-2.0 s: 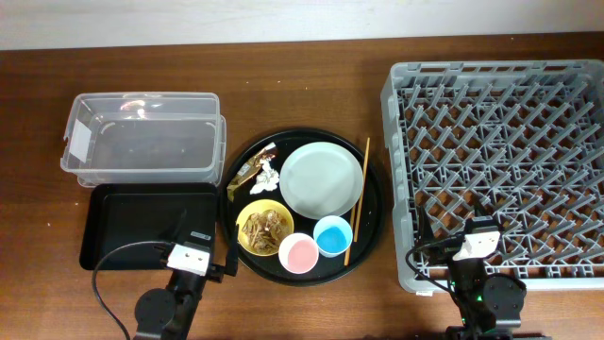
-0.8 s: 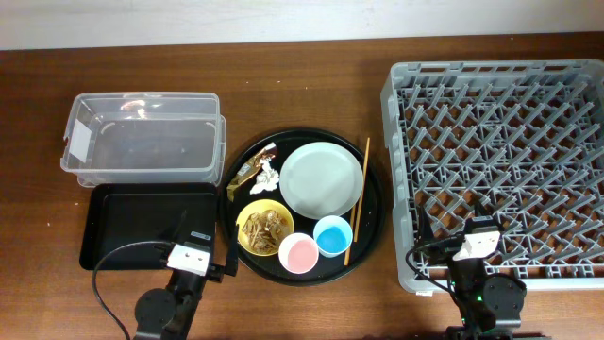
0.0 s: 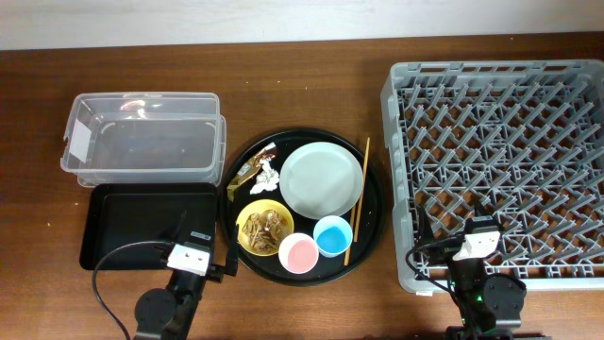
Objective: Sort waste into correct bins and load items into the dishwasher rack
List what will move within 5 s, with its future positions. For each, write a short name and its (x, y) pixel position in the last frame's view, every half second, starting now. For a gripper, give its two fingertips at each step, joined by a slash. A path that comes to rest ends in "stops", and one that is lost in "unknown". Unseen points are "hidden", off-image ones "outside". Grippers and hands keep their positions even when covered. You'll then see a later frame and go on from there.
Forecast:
crumpled white napkin: (265, 178) (265, 178) (265, 178) (265, 178) (265, 178) (265, 178) (265, 178) (265, 178) hidden hidden (134, 150)
robot's left gripper: (186, 212)/(236, 225) (184, 216)/(234, 230) (161, 163)/(220, 178) (222, 142)/(222, 143) (251, 141)/(275, 141) (252, 175)/(280, 171) (259, 186)/(277, 183) (270, 162)/(270, 162) (198, 98)/(198, 98) (124, 114)/(124, 114) (131, 154)/(154, 144)

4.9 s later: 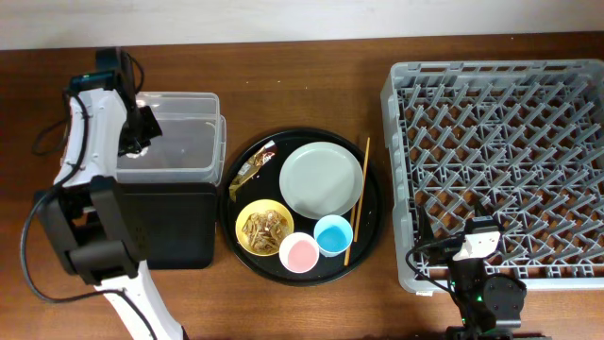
crumpled white napkin: (135, 148) (132, 154) (128, 161) stops
robot's left gripper: (140, 150)/(144, 148) (124, 148)/(153, 136) (161, 104)/(187, 102) (237, 140)/(257, 150) (245, 153)/(264, 162) (247, 168)/(267, 179) (251, 170)/(266, 179) (259, 174)/(260, 174) (257, 153)/(259, 154) (246, 156)/(268, 169) (248, 163)/(266, 174)

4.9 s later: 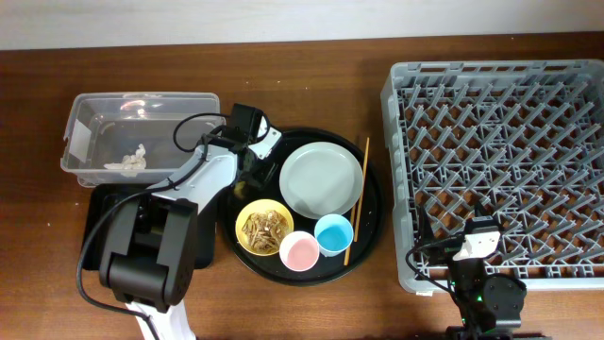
gold and brown wrapper: (255, 170) (261, 169) hidden (179, 144) (176, 143) stops
yellow bowl: (264, 227) (264, 227) (264, 227) (264, 227) (264, 227) (264, 227) (264, 227) (264, 227) (261, 226) (253, 222) (250, 220)
food scraps: (265, 230) (265, 230) (265, 230) (265, 230) (265, 230) (265, 230) (265, 230) (265, 230) (262, 230) (254, 226) (251, 224)
robot's left gripper: (245, 162)/(267, 175) (254, 168)/(259, 170) (238, 111)/(238, 112) (174, 125)/(175, 125) (160, 124)/(189, 124) (176, 163)/(222, 157) (213, 220)/(221, 218) (236, 222)/(247, 222) (233, 229)/(242, 229) (215, 208)/(227, 207) (226, 194)/(268, 190)

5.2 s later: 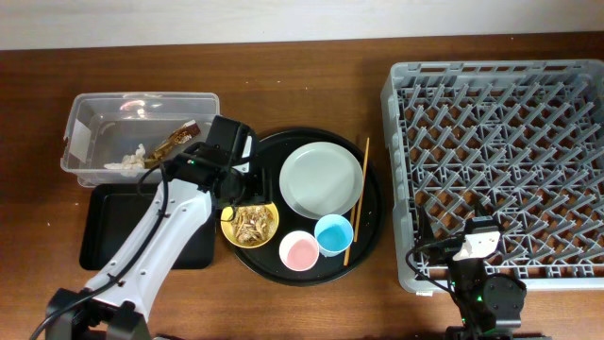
yellow bowl: (250, 220) (250, 220) (250, 220) (250, 220) (250, 220) (250, 220) (250, 220) (250, 220) (250, 220) (249, 214) (246, 204)
robot's left gripper: (241, 195)/(269, 192) (272, 201)/(286, 200) (274, 209)/(288, 208) (273, 214)/(286, 213) (271, 215)/(284, 214) (270, 216)/(282, 216) (272, 214)/(280, 213) (274, 211)/(281, 210) (274, 215)/(278, 214) (276, 214)/(276, 214) (277, 201)/(277, 201)

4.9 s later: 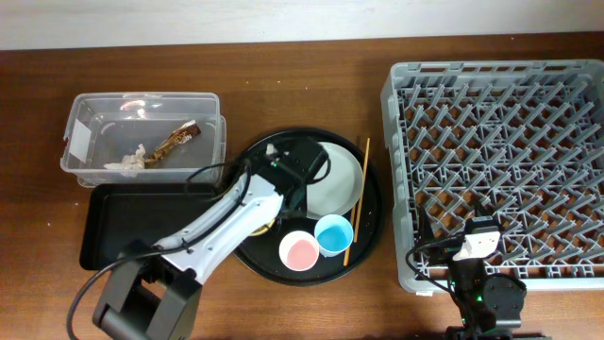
yellow bowl: (247, 208) (241, 189) (173, 185) (151, 192) (141, 203) (142, 208) (152, 202) (157, 194) (158, 192) (210, 176) (240, 187)
food scraps: hidden hidden (142, 186) (144, 195) (131, 229) (132, 243) (138, 243) stops
robot's left gripper: (276, 206)/(276, 206) (271, 188)/(271, 188) (192, 169)/(192, 169) (160, 175)/(160, 175) (136, 202)/(136, 202) (128, 201)/(128, 201) (144, 191)/(144, 191) (143, 188)/(143, 188) (146, 184)/(146, 184) (214, 157)/(214, 157) (272, 188)/(272, 188)

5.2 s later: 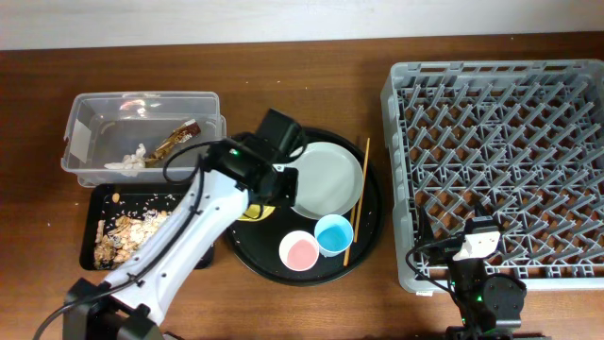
yellow bowl: (250, 195) (250, 201) (263, 212) (259, 212) hidden hidden (259, 212) stops
pink cup: (299, 251) (299, 251) (299, 251) (299, 251) (299, 251) (299, 250) (298, 245) (281, 204) (254, 170) (254, 166) (254, 163)
robot's left gripper: (276, 192)/(276, 192) (277, 199)/(277, 199) (272, 198)/(283, 199) (253, 212)/(267, 214) (273, 240)/(285, 243) (279, 247)/(283, 248) (280, 245)/(280, 245) (266, 204)/(266, 204) (235, 171)/(235, 171) (236, 159)/(236, 159) (237, 158)/(237, 158)
robot's right gripper: (424, 208)/(473, 202) (424, 208)/(473, 202) (424, 208)/(473, 202) (424, 208)/(473, 202) (424, 208)/(473, 202) (424, 208)/(473, 202) (424, 208)/(473, 202) (424, 208)/(473, 202) (418, 207)/(467, 195) (400, 239)/(439, 196) (386, 200)/(382, 159)

